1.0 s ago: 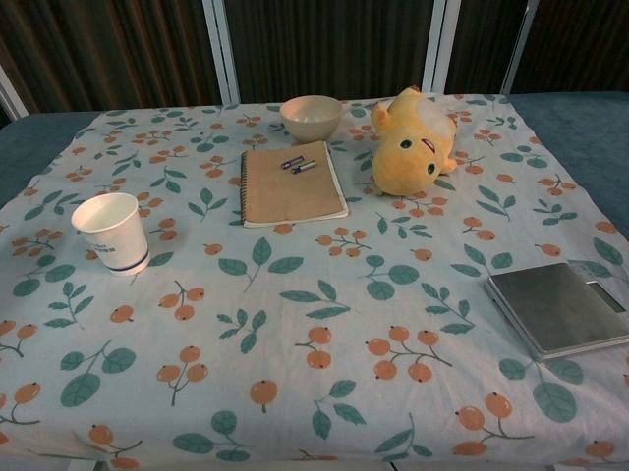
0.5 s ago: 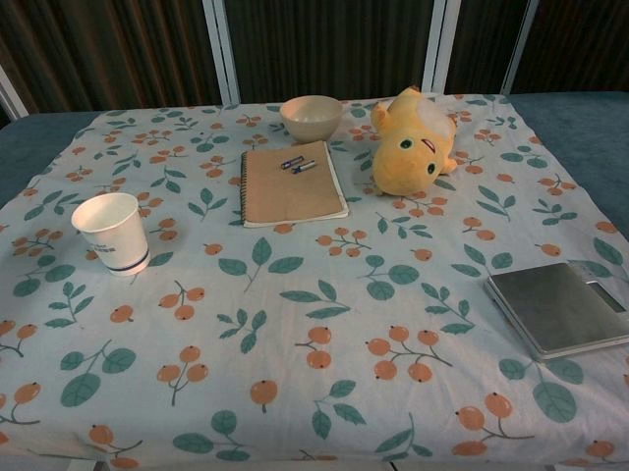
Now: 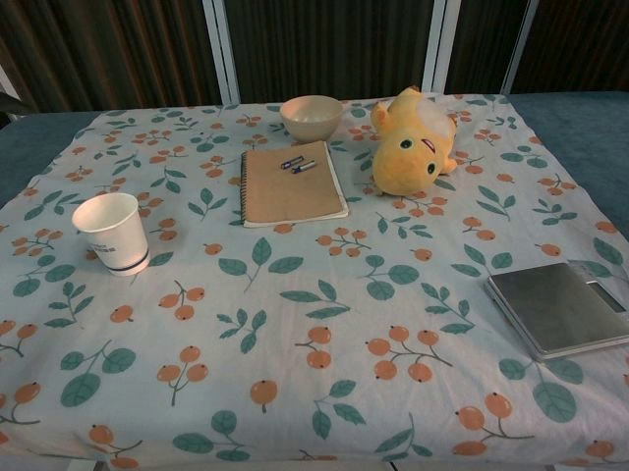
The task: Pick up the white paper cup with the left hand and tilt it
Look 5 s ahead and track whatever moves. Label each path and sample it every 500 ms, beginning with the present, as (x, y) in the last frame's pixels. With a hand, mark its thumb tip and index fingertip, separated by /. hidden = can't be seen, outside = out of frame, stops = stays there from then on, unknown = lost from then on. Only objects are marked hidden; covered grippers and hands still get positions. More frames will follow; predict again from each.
white paper cup: (113, 234) (113, 234) (113, 234) (114, 234) (116, 235) (158, 214) (165, 208) (156, 227) (153, 234) (148, 244) (145, 249)
five-fingered robot hand: outside (101, 236)/(162, 163) (95, 260)/(158, 199) (91, 251)/(152, 199) (101, 243)/(143, 206) (140, 221)/(168, 184) (149, 217)/(161, 179) (146, 237)/(162, 183) (144, 237)/(167, 177) (146, 245)/(186, 174) (146, 286)/(198, 220)

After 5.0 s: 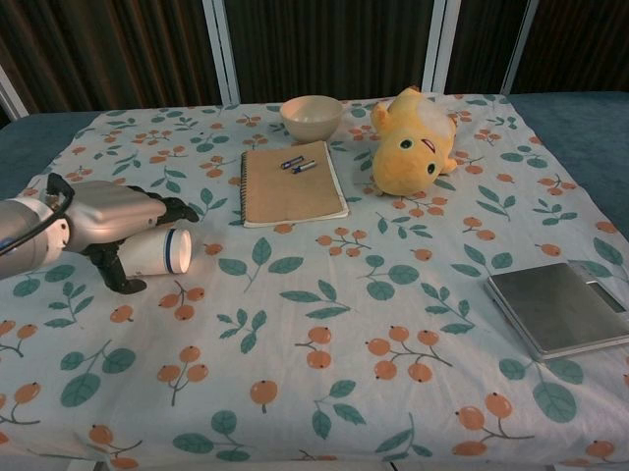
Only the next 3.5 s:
white paper cup: (145, 249) (144, 250) (143, 251) (181, 219) (174, 186) (138, 200) (138, 222) (140, 231)
five-fingered robot hand: (146, 286)/(198, 220) (162, 286)/(207, 219) (162, 276)/(192, 239) (204, 235)/(226, 198) (189, 181)/(199, 142) (148, 197)/(152, 155) (146, 208)/(137, 149) (130, 196)/(118, 121)

